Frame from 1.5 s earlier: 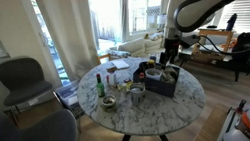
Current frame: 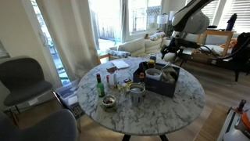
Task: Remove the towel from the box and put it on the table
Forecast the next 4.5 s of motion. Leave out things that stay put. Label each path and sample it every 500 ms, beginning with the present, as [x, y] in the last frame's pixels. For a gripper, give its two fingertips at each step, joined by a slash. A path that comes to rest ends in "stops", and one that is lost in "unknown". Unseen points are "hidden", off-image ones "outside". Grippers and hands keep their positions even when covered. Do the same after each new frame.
striped towel: [168, 77] [168, 77] [168, 77] [167, 75] [168, 64] [176, 49] [185, 35] [178, 42] [174, 56] [170, 60]
gripper: [173, 60]/[162, 59] [171, 67]/[161, 64] [167, 69]/[163, 68] [165, 66]/[165, 66] [171, 41]/[171, 41] [176, 27]/[176, 26] [189, 3]/[189, 3] [181, 24]/[180, 24] [177, 42]/[177, 42] [170, 49]/[170, 49]

